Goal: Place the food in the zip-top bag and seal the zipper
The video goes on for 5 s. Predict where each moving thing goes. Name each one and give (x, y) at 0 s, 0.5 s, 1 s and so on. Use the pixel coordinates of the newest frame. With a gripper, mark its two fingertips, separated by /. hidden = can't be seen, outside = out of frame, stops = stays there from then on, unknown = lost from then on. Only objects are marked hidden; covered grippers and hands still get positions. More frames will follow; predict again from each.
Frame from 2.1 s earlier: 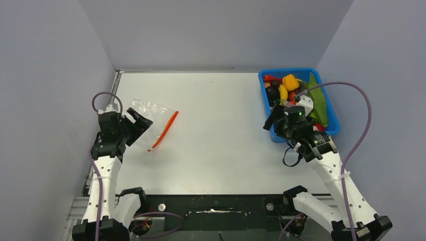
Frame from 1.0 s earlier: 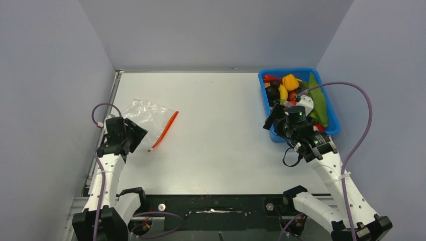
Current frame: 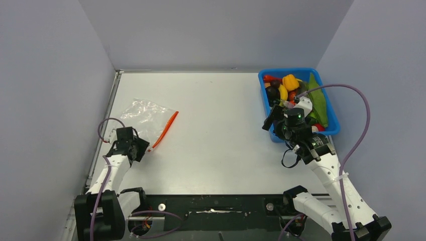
clear zip-top bag with orange zipper: (148, 123) (148, 123) (156, 121) (180, 116) (193, 118) (195, 117) (195, 118) (195, 118) (204, 115) (212, 113) (213, 118)
robot's left gripper: (144, 152)/(147, 146) (148, 149)/(148, 149) (156, 144)/(156, 144) (178, 131)/(178, 131) (189, 129)/(189, 129) (193, 129)/(193, 129) (195, 131)/(195, 131) (196, 131)/(196, 131) (190, 124)/(194, 122) (185, 115)/(191, 116) (190, 121)/(197, 121)
robot's right gripper: (266, 121)/(286, 129) (265, 124)/(284, 131) (269, 126)/(288, 134) (260, 122)/(279, 127) (244, 124)/(261, 121) (229, 142)/(241, 132) (222, 141)/(226, 135) (220, 139)/(222, 137) (225, 139)/(225, 139) (220, 123)/(220, 123) (208, 128)/(208, 128)

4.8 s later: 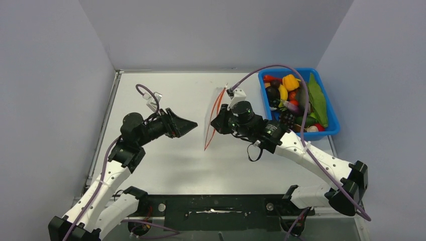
clear zip-top bag with orange zipper: (214, 116) (211, 119) (207, 122) (203, 121) (200, 120) (195, 124) (191, 126) (192, 129) stops
robot's left gripper: (190, 122)/(196, 123) (195, 120)/(202, 120) (202, 122)/(206, 122) (196, 120)/(196, 120) (179, 108)/(179, 108) (182, 122)/(182, 122) (183, 127)/(183, 127) (185, 128)/(185, 128) stops
robot's right gripper: (212, 123)/(212, 123) (206, 127)/(206, 127) (207, 128)/(207, 128) (208, 130)/(208, 130) (219, 131)/(219, 131) (209, 132)/(215, 132) (214, 114)/(225, 114) (262, 100)/(273, 100) (289, 105)/(296, 104) (307, 101)/(319, 99) (308, 99)/(320, 96)

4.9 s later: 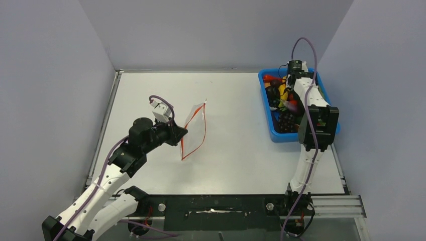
green leafy vegetable: (317, 101) (317, 101) (317, 101) (317, 101) (316, 101) (313, 101) (309, 102) (288, 91) (264, 77) (233, 88) (215, 104)
robot's right gripper: (308, 99)/(320, 95) (311, 100)/(320, 97) (312, 97)/(322, 94) (313, 100)/(320, 98) (313, 99)/(316, 98) (311, 89)/(314, 88) (303, 91)/(306, 91) (291, 87)/(293, 87) (266, 85)/(268, 84) (233, 98)/(235, 96) (215, 111)/(216, 108)

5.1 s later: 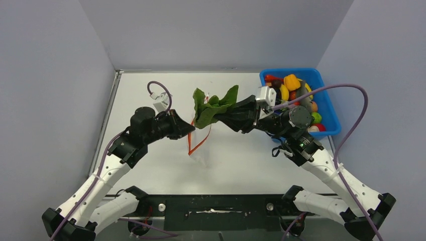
clear zip-top bag with orange zipper: (201, 131) (203, 132) (205, 132) (205, 134) (204, 138) (202, 146) (202, 148) (200, 149) (199, 148) (206, 145) (200, 149)
green leafy vegetable: (212, 108) (208, 113) (205, 120) (199, 131) (197, 139) (208, 153) (209, 154) (205, 154) (204, 150) (214, 144) (210, 145)
robot's left gripper: (194, 127)/(194, 127) (197, 127)/(197, 127) (198, 127)/(198, 127) (199, 129)/(199, 129) (198, 130)/(198, 130) (198, 131)/(198, 131) (197, 132)/(197, 132) (198, 133)/(198, 133) (197, 134)/(197, 134) (193, 134)/(193, 134) (194, 136)/(194, 136)
robot's right gripper: (214, 113)/(215, 110) (213, 118)/(214, 115) (215, 124)/(215, 122) (209, 139)/(211, 124) (205, 144)/(209, 128) (204, 145)/(207, 129) (210, 154)/(213, 136) (209, 161)/(211, 145) (211, 153)/(212, 152) (216, 132)/(216, 132) (220, 119)/(220, 119)

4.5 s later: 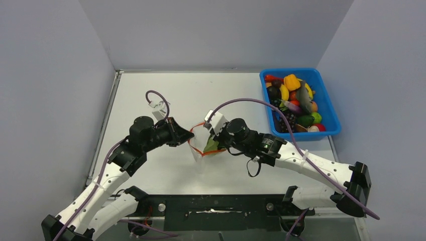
clear zip-top bag with orange zipper: (206, 145) (200, 149) (194, 153) (190, 154) (191, 149) (191, 145) (190, 147) (188, 149) (187, 150) (188, 149) (189, 148)
green leafy vegetable: (214, 144) (210, 145) (206, 146) (203, 146) (203, 144) (203, 143) (205, 150) (203, 153) (204, 155) (203, 153) (203, 151)
robot's left gripper: (193, 134)/(193, 134) (194, 136)/(194, 136) (197, 137)/(197, 137) (197, 138)/(197, 138) (198, 136)/(198, 136) (197, 137)/(197, 137) (198, 138)/(198, 138) (198, 140)/(198, 140) (197, 142)/(197, 142) (196, 141)/(196, 141) (197, 135)/(197, 135)
robot's right gripper: (216, 132)/(216, 132) (220, 118)/(220, 118) (213, 130)/(214, 129) (209, 135)/(209, 135) (208, 125)/(208, 125) (204, 138)/(206, 138) (200, 151)/(209, 139) (203, 159)/(210, 144) (206, 155)/(206, 155) (210, 145)/(210, 145) (202, 137)/(202, 137)

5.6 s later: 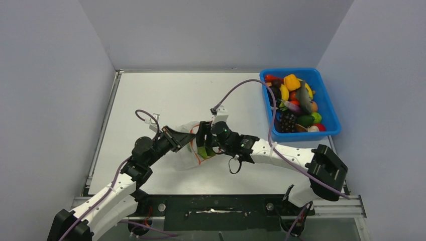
clear zip-top bag with orange zipper: (191, 146) (198, 144) (196, 141) (195, 137) (196, 143) (192, 146) stops
green leafy vegetable: (203, 148) (205, 145) (201, 142) (196, 139) (194, 145) (191, 148) (190, 151) stops
robot's left gripper: (195, 134)/(195, 134) (194, 131)/(194, 131) (190, 124)/(190, 124) (188, 127)/(188, 127) (188, 129)/(188, 129) (187, 134)/(187, 134) (187, 138)/(187, 138) stops
robot's right gripper: (197, 137)/(208, 135) (213, 137)/(223, 135) (209, 129)/(209, 129) (208, 132)/(208, 132) (211, 134)/(215, 133) (238, 114)/(246, 113) (278, 102)/(286, 101) (285, 103)/(292, 100) (283, 100)/(289, 97) (283, 103)/(287, 100) (288, 100)/(289, 99)

